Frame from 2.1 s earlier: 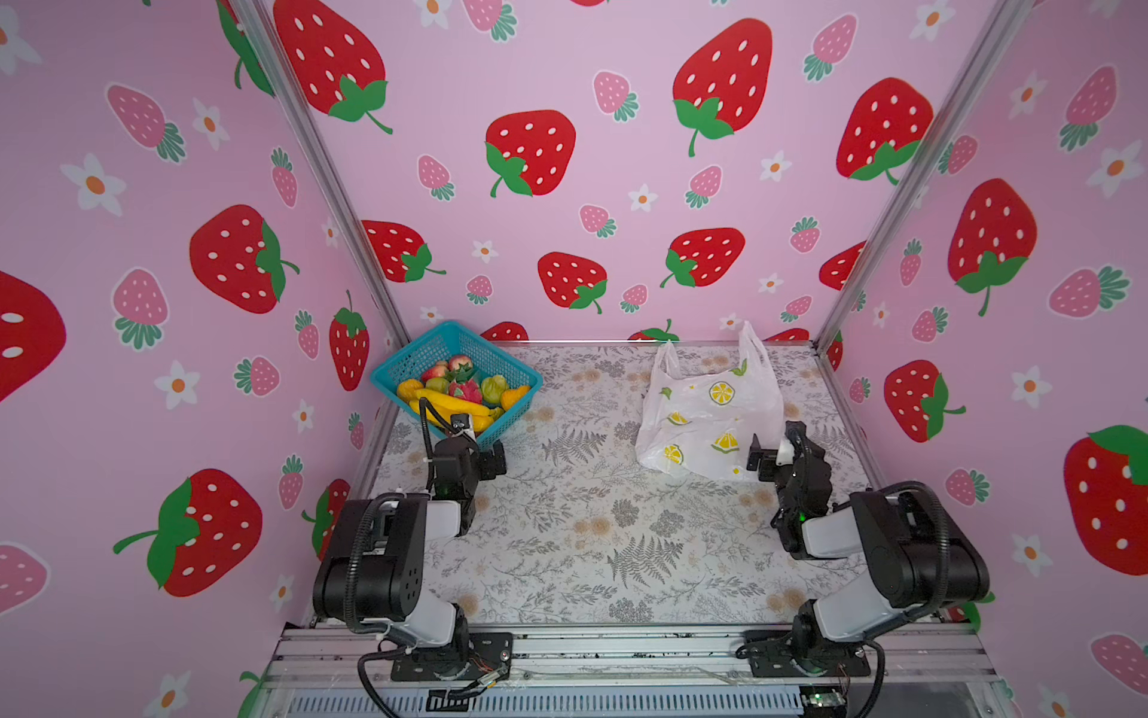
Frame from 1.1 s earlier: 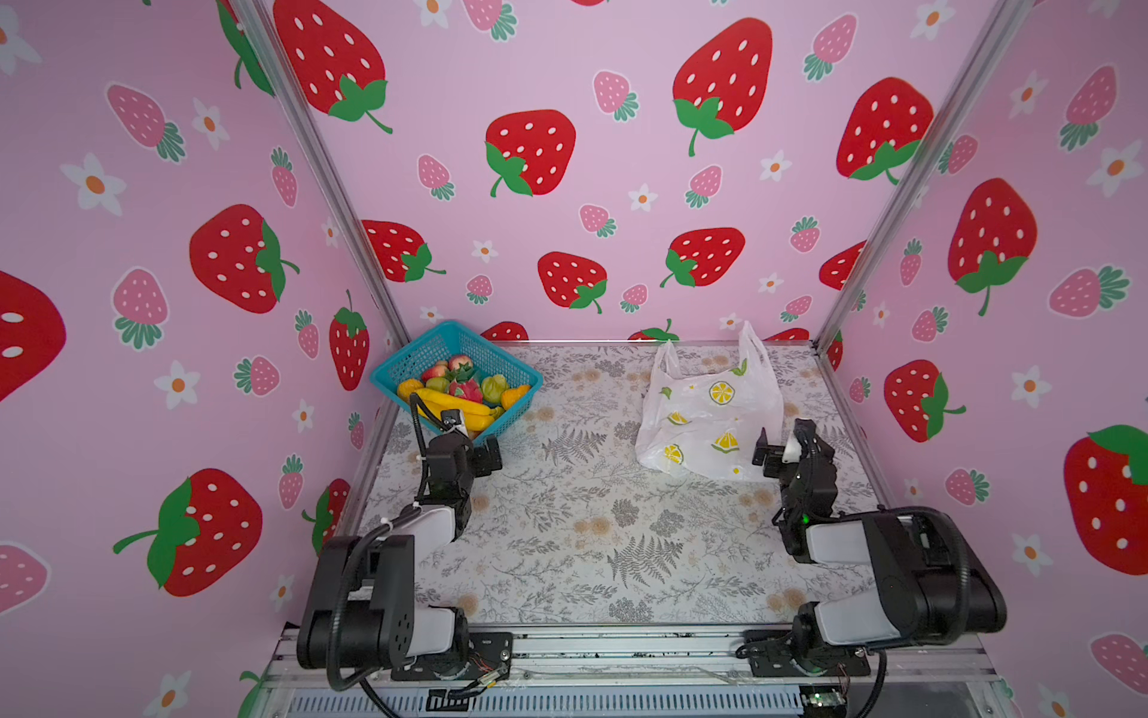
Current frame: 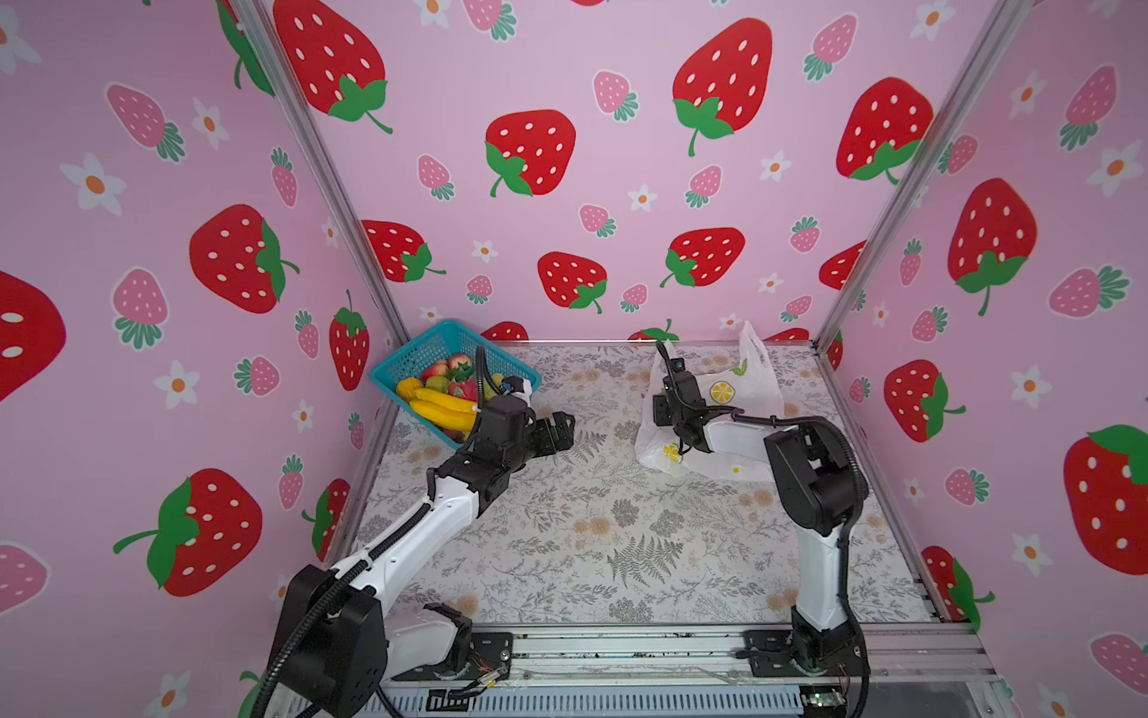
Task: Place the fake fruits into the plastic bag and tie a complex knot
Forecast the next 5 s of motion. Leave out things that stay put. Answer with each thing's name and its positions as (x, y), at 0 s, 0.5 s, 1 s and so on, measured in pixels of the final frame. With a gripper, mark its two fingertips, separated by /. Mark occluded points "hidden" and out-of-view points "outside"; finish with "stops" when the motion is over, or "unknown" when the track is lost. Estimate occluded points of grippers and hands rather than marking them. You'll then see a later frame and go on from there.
white plastic bag with lemon print: (712, 418) (703, 420) (703, 445) (705, 443) (710, 447) (703, 451) (697, 464) (696, 468) (687, 465) (661, 450) (666, 474)
robot's left gripper: (533, 428)/(572, 419) (540, 439)/(581, 434) (542, 441)/(583, 434) (543, 442)/(583, 435) (544, 444)/(584, 437) (561, 429)/(601, 439) (556, 401)/(589, 441) (571, 415)/(593, 459) (595, 436)/(598, 442) (617, 409)/(618, 409) (625, 421)/(626, 422)
robot's right gripper: (661, 393)/(684, 394) (663, 418)/(663, 418) (682, 469)/(696, 465) (660, 425)/(693, 422) (672, 435)/(678, 433) (686, 418)/(687, 418) (677, 442)/(677, 441) (674, 446)/(674, 446) (677, 443)/(678, 443) (663, 436)/(688, 416) (640, 453)/(679, 428)

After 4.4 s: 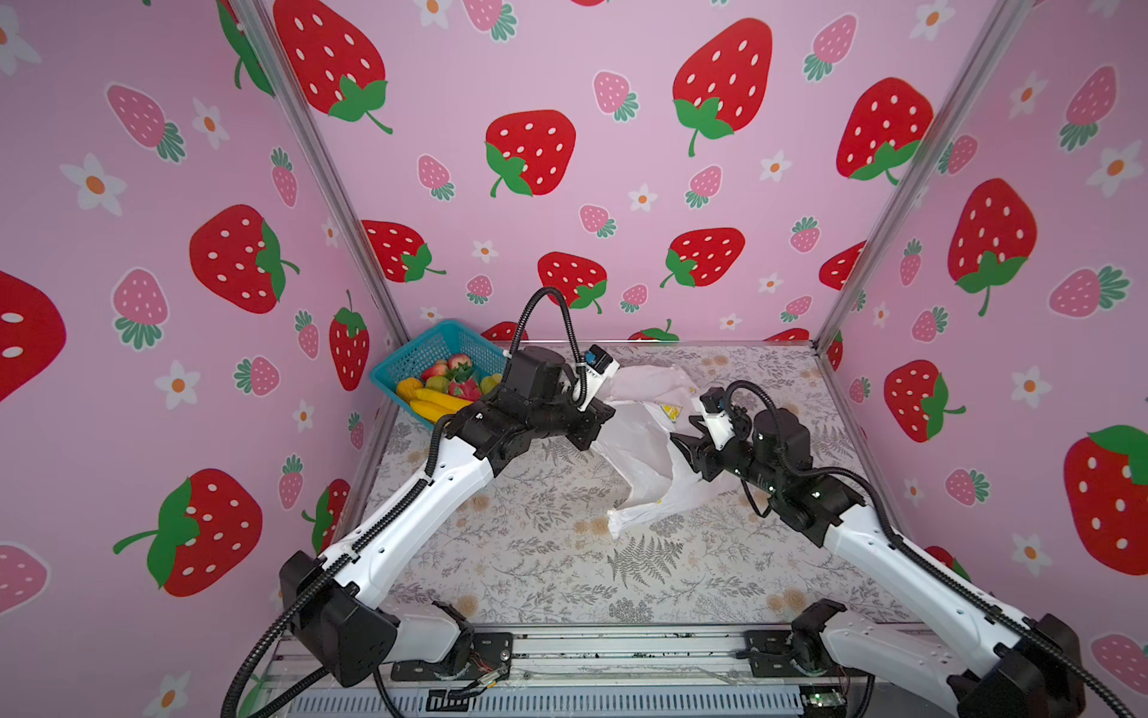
white plastic bag with lemon print: (660, 445) (665, 470) (678, 467) (663, 457) (650, 453) (653, 454) (663, 461) (664, 466) (658, 470) (660, 474) (676, 465)
robot's left gripper: (613, 413)/(614, 414) (625, 421)/(625, 421) (605, 415)/(616, 418) (541, 423)/(580, 421) (563, 434)/(592, 416) (592, 440)/(615, 427) (582, 453)/(595, 447) (576, 427)/(611, 438) (551, 422)/(587, 436) (617, 421)/(643, 438) (693, 509)/(693, 510)
robot's right gripper: (668, 434)/(687, 420) (636, 451)/(675, 422) (686, 422)/(686, 422) (670, 422)/(670, 422) (665, 423)/(665, 423) (665, 424)/(665, 424) (705, 409)/(706, 409) (683, 418)/(683, 418) (685, 423)/(686, 422) (676, 426)/(676, 426) (684, 416)/(684, 416)

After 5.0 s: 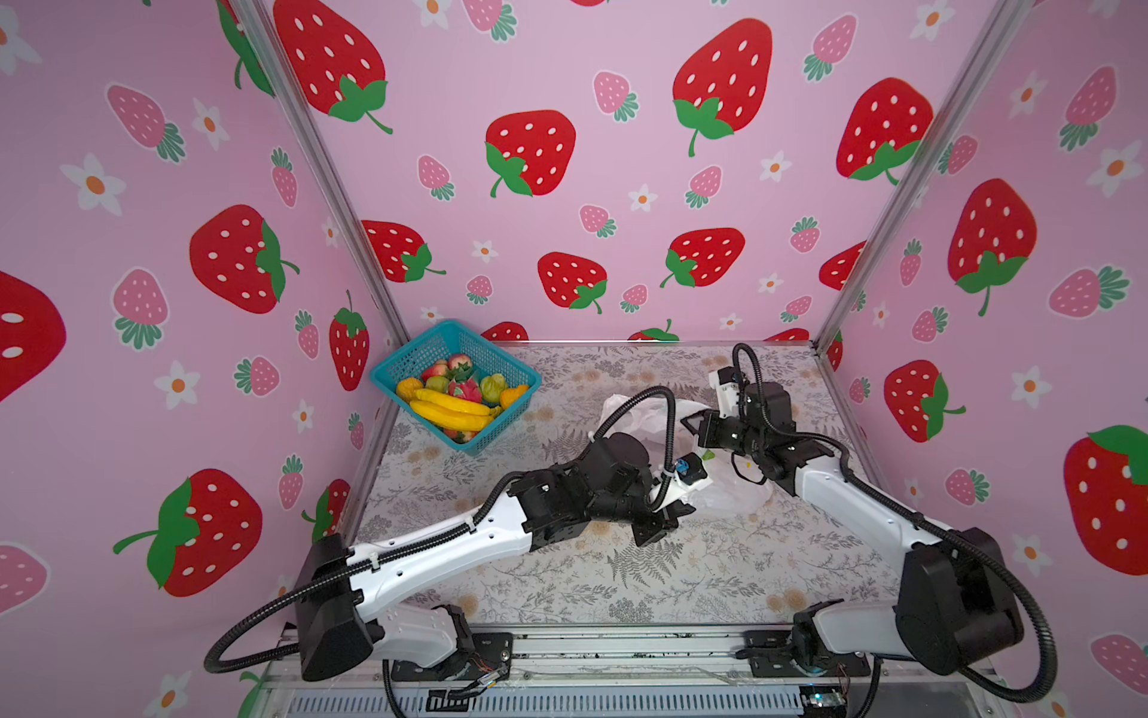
yellow banana bunch: (448, 411) (448, 411) (448, 411) (448, 411) (448, 411) (451, 411) (457, 405) (461, 398) (449, 361) (523, 379) (614, 423)
robot's left gripper: (693, 509)/(693, 510) (682, 498)/(694, 537) (603, 434)/(633, 476) (440, 411)/(481, 394) (432, 434)/(461, 414) (445, 430)/(465, 415) (456, 422)/(471, 407) (459, 409)/(469, 398) (439, 377)/(449, 367) (530, 396)/(542, 395) (599, 444)/(611, 448)

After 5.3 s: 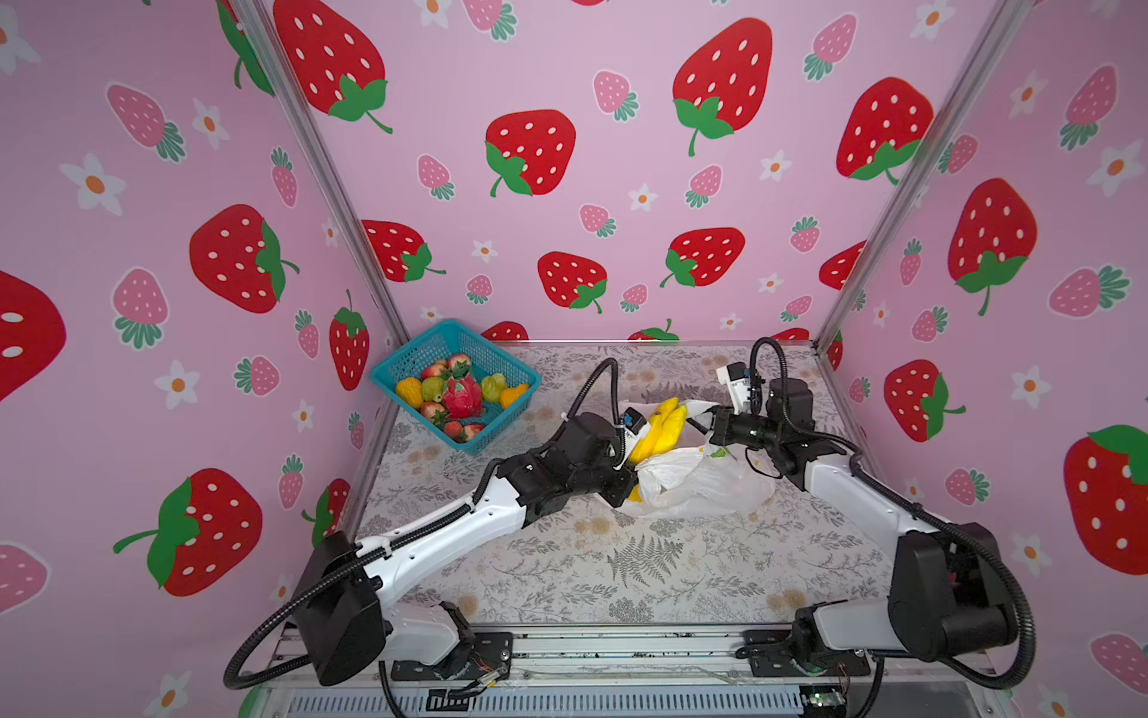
yellow banana bunch: (655, 440) (665, 438) (667, 444) (670, 448) (673, 446) (677, 440) (674, 440) (670, 442) (667, 448) (669, 455) (674, 459)
robot's left gripper: (632, 464)/(644, 474) (637, 462)/(646, 475) (632, 470)/(641, 484) (638, 472)/(646, 486) (636, 476)/(643, 490) (643, 461)/(651, 474) (656, 447)/(667, 455) (663, 451)/(678, 452) (639, 448)/(669, 451) (583, 453)/(615, 450) (620, 449)/(623, 449)

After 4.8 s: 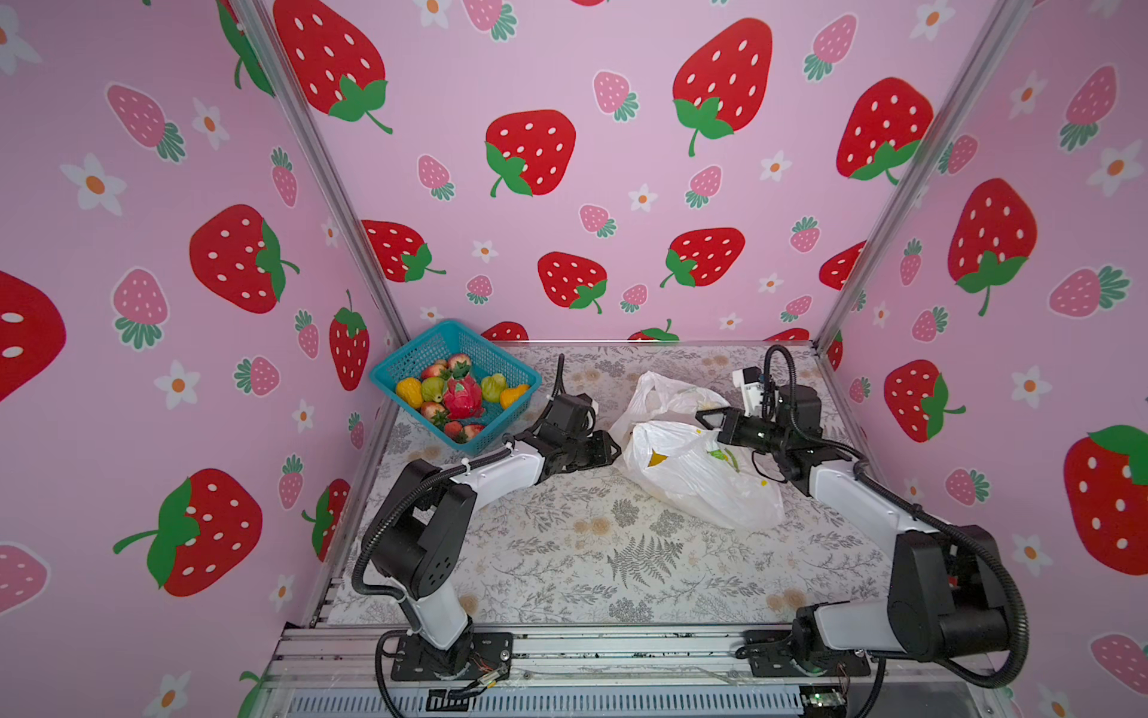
pink dragon fruit: (463, 395) (463, 395) (463, 395) (463, 395) (463, 395) (463, 395) (463, 395) (463, 395) (490, 385) (523, 372) (561, 397)
robot's left gripper: (607, 455)/(621, 451) (654, 437)/(655, 437) (630, 439)/(640, 439) (489, 403)/(519, 390) (444, 402)/(482, 386) (449, 406)/(486, 391) (447, 408)/(484, 393) (448, 404)/(482, 390) (438, 383)/(473, 365) (492, 387)/(526, 369) (597, 424)/(632, 429)
robot's right gripper: (698, 413)/(698, 413) (727, 392)/(728, 392) (726, 392)/(727, 392) (704, 390)/(705, 390) (699, 398)/(700, 398) stops

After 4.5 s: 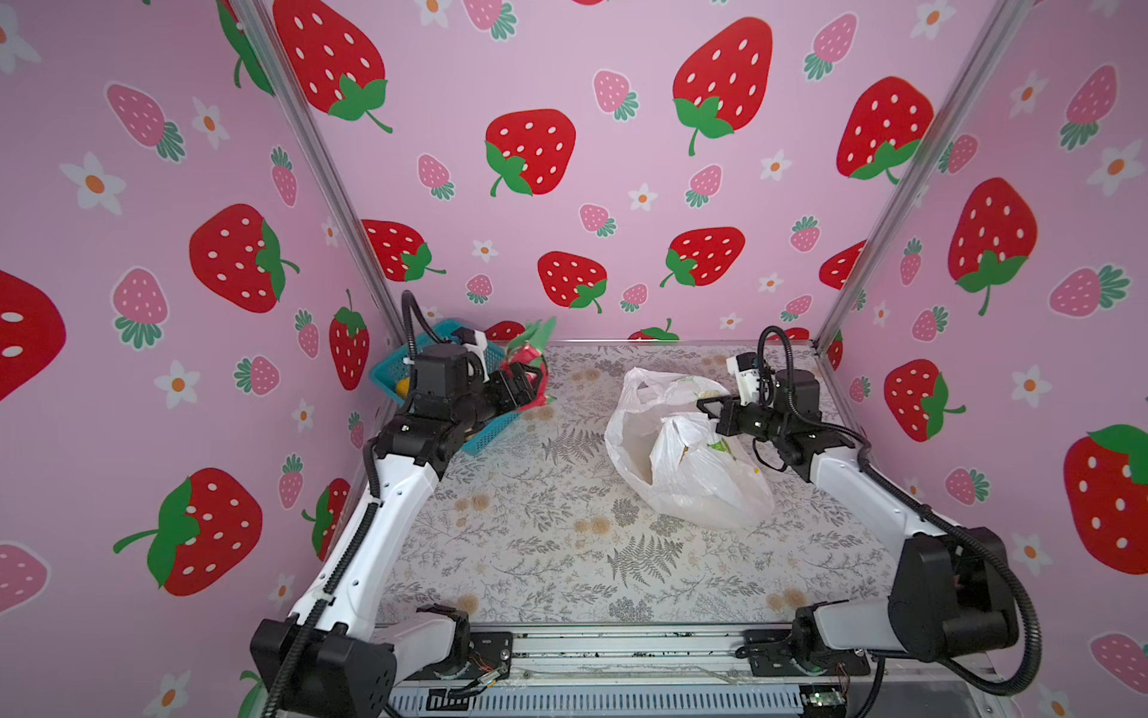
pink dragon fruit: (526, 372) (564, 399) (602, 427) (622, 437) (636, 443) (640, 442) (637, 437) (644, 446) hidden hidden hidden
robot's left gripper: (503, 389)/(538, 373) (600, 426)/(635, 432) (583, 429)/(620, 449) (588, 452)/(621, 484) (619, 451)/(647, 487) (622, 433)/(655, 455) (623, 432)/(654, 438) (633, 440)/(667, 445) (650, 469)/(683, 482) stops

